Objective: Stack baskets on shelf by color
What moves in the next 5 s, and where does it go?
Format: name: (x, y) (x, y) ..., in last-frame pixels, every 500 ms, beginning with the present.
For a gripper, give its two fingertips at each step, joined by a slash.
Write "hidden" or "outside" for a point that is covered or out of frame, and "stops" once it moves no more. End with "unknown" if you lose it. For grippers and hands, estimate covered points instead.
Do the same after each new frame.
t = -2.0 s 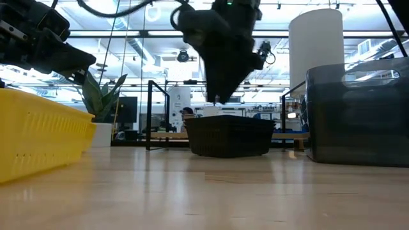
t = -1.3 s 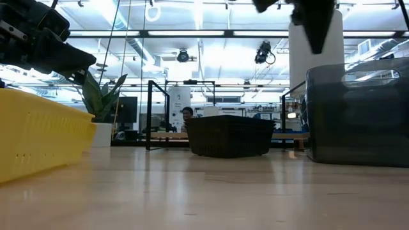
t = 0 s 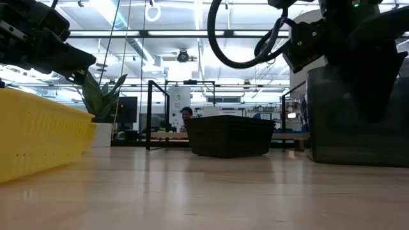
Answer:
translucent dark gray bin: (369, 112) (343, 80) (311, 46) (275, 65) (267, 93) (274, 101) (279, 107) stops
robot's right gripper: (381, 125)/(377, 125) (384, 104)/(383, 104) (335, 56)/(334, 57) (288, 74)/(288, 74) (277, 97)/(276, 97) (281, 105)/(280, 105) (281, 105)/(280, 105) (269, 82)/(270, 83) (232, 58)/(239, 64) (189, 43)/(198, 51) (192, 75)/(202, 82)

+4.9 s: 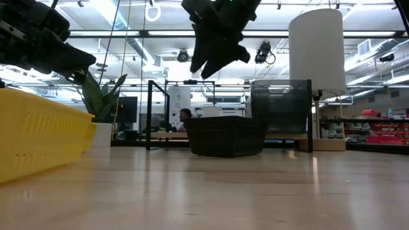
black plastic basket: (226, 136) (226, 136) (226, 136) (218, 122) (204, 99) (190, 76) (196, 78) (214, 97) (228, 114) (227, 119) (228, 119)
robot's right gripper: (192, 71)/(201, 77) (191, 91)/(201, 95) (197, 109)/(206, 112) (192, 134)/(202, 135) (199, 136)/(200, 137) (174, 63)/(174, 63) (194, 92)/(194, 92) (212, 107)/(212, 106) (224, 110)/(225, 110) (227, 109)/(228, 108) (229, 73)/(231, 74)

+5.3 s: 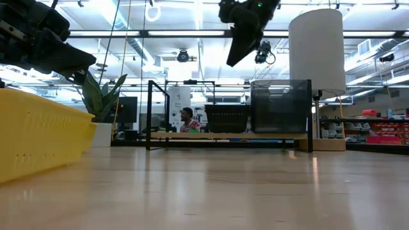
robot's left gripper: (95, 61)/(93, 59) (95, 61)/(93, 59) (95, 61)/(93, 60) (95, 61)/(93, 60) (95, 61)/(93, 60) (95, 61)/(93, 59) (95, 61)/(93, 59) (95, 61)/(93, 59) (98, 51)/(97, 49) (98, 24)/(97, 23) (94, 19)/(94, 19)
robot's right gripper: (226, 64)/(228, 65) (241, 54)/(242, 57) (278, 31)/(277, 37) (302, 37)/(299, 42) (315, 41)/(312, 46) (317, 54)/(314, 59) stops

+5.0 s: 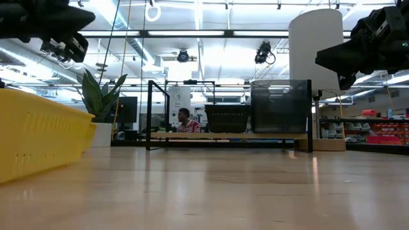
robot's left gripper: (94, 19)/(94, 19) (94, 26)/(94, 26) (81, 38)/(81, 38) (17, 27)/(17, 27) outside outside outside outside outside outside outside

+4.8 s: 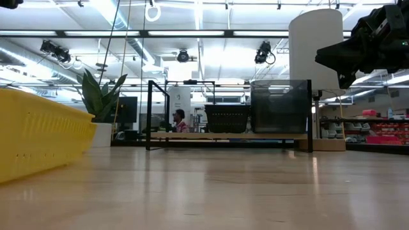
yellow plastic basket: (33, 134) (33, 134) (35, 135) (36, 135) (36, 135) (34, 131) (28, 120) (25, 122) (23, 127) (21, 132) (20, 133)
yellow plastic basket: hidden hidden hidden hidden hidden hidden (19, 67) (20, 82) (20, 100) (20, 119) (20, 123)
robot's left gripper: outside outside outside outside outside outside (26, 69)/(24, 67) (26, 87)/(14, 81) (42, 104)/(36, 105) (45, 121)/(39, 122) (28, 131)/(25, 132)

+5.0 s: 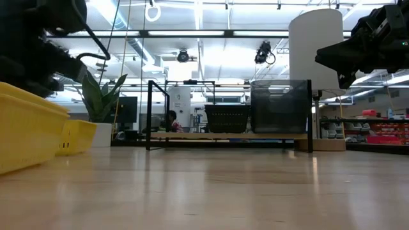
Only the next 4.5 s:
yellow plastic basket: (20, 133) (20, 133) (20, 133) (18, 133) (13, 135) (10, 135) stops
yellow plastic basket: (65, 137) (54, 78) (29, 29) (22, 54) (15, 92) (11, 117) stops
yellow plastic basket: (20, 123) (20, 123) (20, 123) (18, 124) (14, 125) (10, 127) stops
robot's left gripper: (28, 131)/(25, 132) (31, 64)/(30, 64) outside outside outside outside outside (20, 81)/(8, 74) (39, 88)/(27, 81) (29, 94)/(16, 89)

